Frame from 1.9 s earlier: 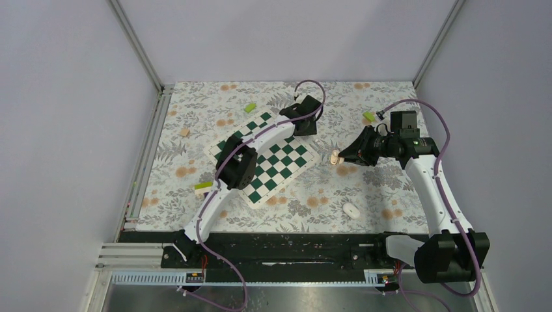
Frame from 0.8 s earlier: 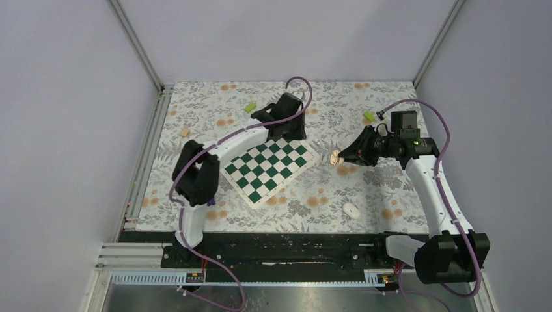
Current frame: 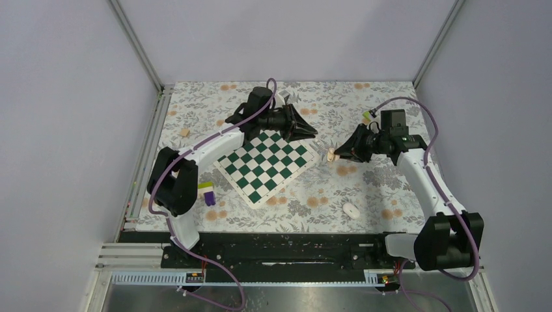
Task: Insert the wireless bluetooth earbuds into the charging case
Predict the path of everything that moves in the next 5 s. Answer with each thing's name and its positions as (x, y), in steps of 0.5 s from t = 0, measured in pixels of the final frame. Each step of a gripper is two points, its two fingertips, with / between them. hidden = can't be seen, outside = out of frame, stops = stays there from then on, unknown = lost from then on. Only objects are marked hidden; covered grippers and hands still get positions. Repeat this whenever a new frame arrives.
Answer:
pink charging case: (332, 155) (326, 141) (323, 135) stops
robot's right gripper: (336, 153)/(338, 155) (330, 139)/(332, 141) (327, 134)/(329, 136) stops

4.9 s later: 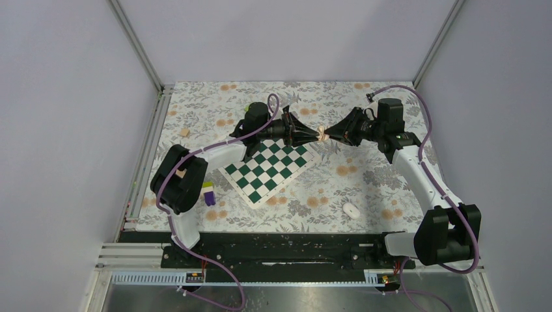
robot's left gripper: (318, 137)/(318, 134) (317, 137)/(318, 134) (315, 139)/(316, 136) (313, 138)/(315, 134) (312, 137)/(314, 132) (305, 138)/(309, 128) (292, 133)/(300, 126) (294, 126)/(310, 134) (298, 135)/(313, 144) stops

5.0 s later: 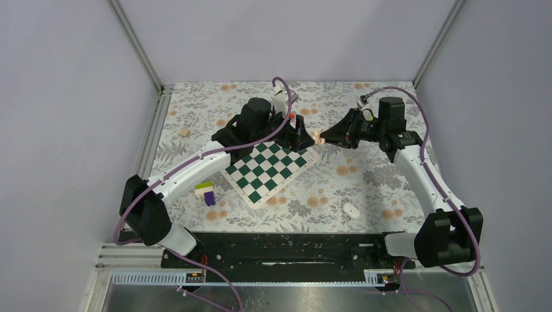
robot's left gripper: (299, 134)/(314, 142) (297, 132)/(313, 139) (296, 131)/(311, 137) (295, 130)/(311, 136) (296, 123)/(311, 128) (303, 125)/(317, 129) (301, 128)/(316, 132) (296, 122)/(311, 126) (301, 125)/(317, 132) (305, 129)/(319, 136) (306, 130)/(317, 135)

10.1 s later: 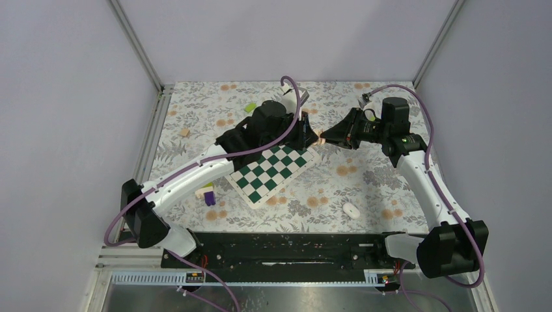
pink charging case: (318, 138) (319, 138) (319, 137) (319, 137) (319, 137) (318, 137) (315, 139) (311, 143) (313, 163) (320, 178) (327, 184)
pink earbud: hidden hidden hidden hidden hidden (315, 137) (312, 139) (308, 143) (310, 163) (316, 176) hidden
robot's left gripper: (315, 137)/(318, 138) (311, 134)/(321, 138) (307, 135)/(319, 138) (309, 136)/(317, 138) (306, 136)/(320, 138) (301, 127)/(311, 126) (288, 127)/(296, 125) (296, 141)/(302, 139) (267, 146)/(273, 143) stops
robot's right gripper: (321, 136)/(322, 138) (321, 136)/(322, 138) (321, 135)/(322, 137) (321, 135)/(322, 138) (321, 135)/(322, 138) (321, 135)/(322, 137) (320, 136)/(321, 138) (316, 135)/(317, 137) (316, 159)/(318, 162) (323, 174)/(325, 176) (331, 180)/(334, 182)

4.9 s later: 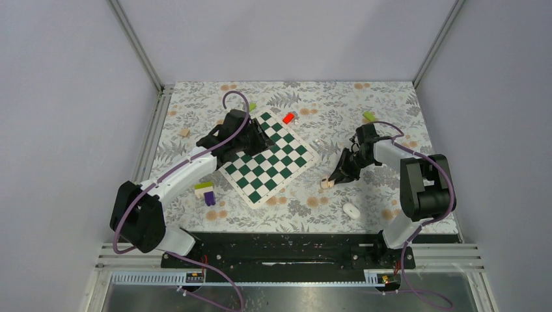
white charging case: (351, 210) (351, 210) (351, 210) (351, 210) (351, 210) (350, 210) (349, 209) (340, 178) (333, 163) stops
robot's right gripper: (331, 180)/(333, 182) (334, 176)/(343, 182) (328, 174)/(343, 179) (330, 171)/(349, 178) (345, 189)/(364, 202) (343, 203)/(361, 218) (342, 203)/(356, 216) (333, 172)/(345, 186) (328, 155)/(339, 171) (327, 160)/(344, 170) (330, 159)/(343, 162)

